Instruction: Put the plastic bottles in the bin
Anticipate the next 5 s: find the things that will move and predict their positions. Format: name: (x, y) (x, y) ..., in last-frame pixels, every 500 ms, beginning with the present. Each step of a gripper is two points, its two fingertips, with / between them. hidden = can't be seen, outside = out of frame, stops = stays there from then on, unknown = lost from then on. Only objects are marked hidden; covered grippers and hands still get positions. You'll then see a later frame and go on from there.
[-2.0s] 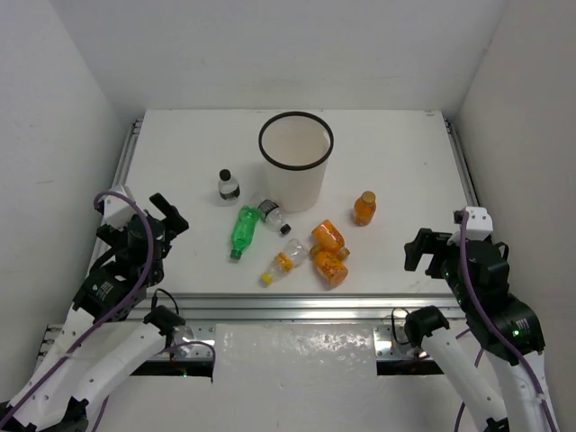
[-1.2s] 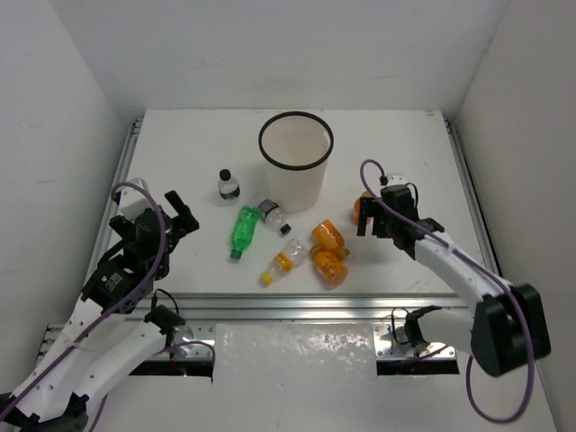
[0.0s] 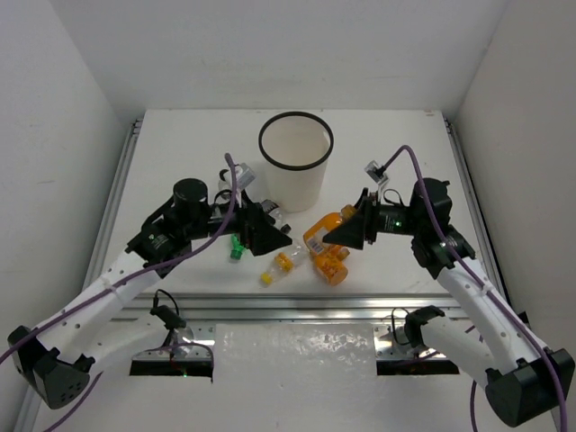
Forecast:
orange juice bottle: (328, 229) (324, 239) (308, 179) (275, 117) (294, 169) hidden hidden hidden hidden hidden hidden
orange juice bottle: (329, 239) (329, 239) (329, 239) (329, 239) (330, 239) (338, 239) (345, 237) (332, 236) (331, 236) (308, 179) (285, 131)
robot's left gripper: (277, 223)/(291, 241) (314, 246)/(315, 268) (303, 205)/(315, 213) (267, 136)/(287, 134) (268, 131)/(302, 130) (229, 167)/(262, 169) (272, 210)/(294, 221) (306, 212)/(325, 226) (329, 219)/(339, 227) (280, 138)/(301, 136) (270, 110)/(299, 105)
robot's right gripper: (324, 236)/(327, 228) (323, 248)/(319, 239) (324, 225)/(332, 213) (349, 217)/(378, 214) (326, 231)/(351, 225) (328, 231)/(344, 226) (341, 222)/(353, 218) (329, 235)/(334, 224) (328, 237)/(332, 222) (339, 231)/(362, 218) (324, 262)/(347, 253)

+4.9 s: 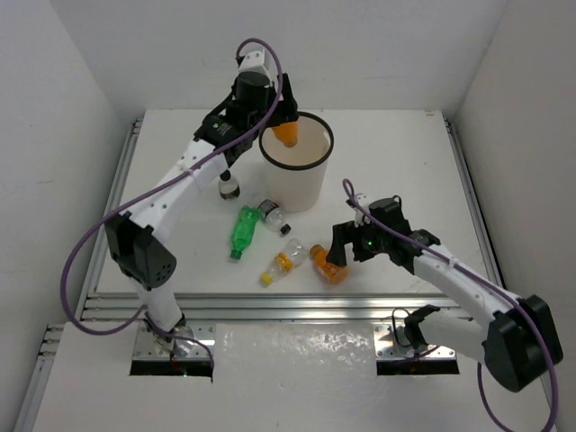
orange juice bottle: (284, 126) (295, 168) (295, 168) hidden (295, 168) hidden hidden hidden hidden hidden hidden
orange juice bottle: (329, 266) (331, 263) (329, 244) (325, 205) (291, 138) (294, 167) stops
clear bottle with yellow cap: (285, 261) (285, 261) (285, 261) (285, 261) (285, 261) (285, 261) (288, 260) (308, 255) (316, 241) (315, 200) (304, 161)
robot's left gripper: (269, 107)/(295, 102) (257, 142)/(289, 139) (315, 232)/(332, 246) (327, 229)/(335, 235) (276, 109)/(293, 106) (249, 134)/(283, 128) (192, 179)/(226, 172) (240, 210)/(266, 214) (310, 242)/(323, 258) (310, 187)/(327, 191) (271, 108)/(304, 101)
robot's right gripper: (327, 258)/(351, 250) (329, 269)/(340, 264) (331, 254)/(339, 243) (326, 265)/(337, 240) (343, 250)/(369, 248) (300, 272)/(329, 277) (263, 256)/(292, 269) (304, 269)/(316, 268) (310, 271)/(317, 259) (327, 259)/(353, 246) (368, 256)/(396, 257)

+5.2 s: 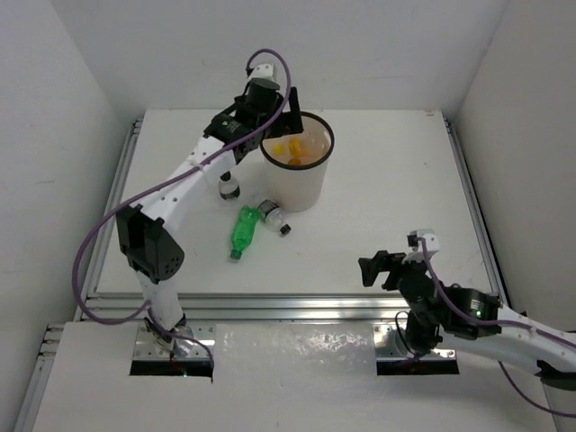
clear bottle with yellow cap: (300, 147) (301, 159) stops
clear bottle with black cap: (229, 186) (229, 186) (226, 187) (236, 154) (264, 113) (283, 133) (303, 153) stops
clear bottle with black cap: (271, 214) (271, 214) (271, 214) (271, 214) (271, 214) (271, 214) (271, 214) (272, 219) (279, 230) (287, 237) (288, 196)
robot's left gripper: (263, 123)/(296, 118) (196, 153)/(224, 137) (223, 178)/(231, 174) (209, 144)/(218, 140) (275, 107)/(285, 105) (243, 135)/(277, 130) (177, 194)/(210, 192) (183, 215)/(216, 214) (222, 221)/(248, 223) (271, 225)/(283, 228) (279, 179)/(289, 180)
robot's right gripper: (361, 259)/(392, 256) (349, 262)/(380, 255) (344, 265)/(374, 256) (345, 264)/(376, 256) (343, 266)/(375, 257) (299, 259)/(326, 243) (276, 235)/(294, 223) (280, 230)/(286, 226) (289, 255)/(296, 250) (293, 267)/(298, 259) (296, 258)/(318, 236)

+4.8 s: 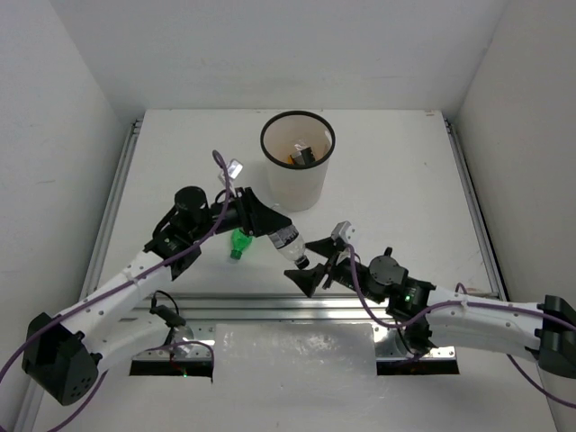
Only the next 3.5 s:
clear bottle with black cap: (303, 154) (303, 154) (290, 158) (290, 158) (290, 158) (290, 158) hidden hidden
clear bottle with black cap: (285, 239) (293, 104) (309, 148) stops
green plastic bottle: (244, 231) (244, 231) (244, 231) (244, 231) (236, 215) (279, 108) (292, 150) (290, 151)
robot's left gripper: (284, 217)/(290, 219) (275, 82)/(294, 78) (236, 146)/(269, 140) (224, 222)/(254, 219) (227, 218)/(242, 215) (278, 101)/(294, 100) (277, 119)/(310, 119) (170, 203)/(205, 193)
robot's right gripper: (286, 269)/(303, 246) (308, 265)/(332, 248) (323, 267)/(351, 255) (324, 273)/(352, 261) (325, 275)/(353, 262) (336, 267)/(366, 257) (345, 268)/(375, 258) (373, 242)/(410, 233)

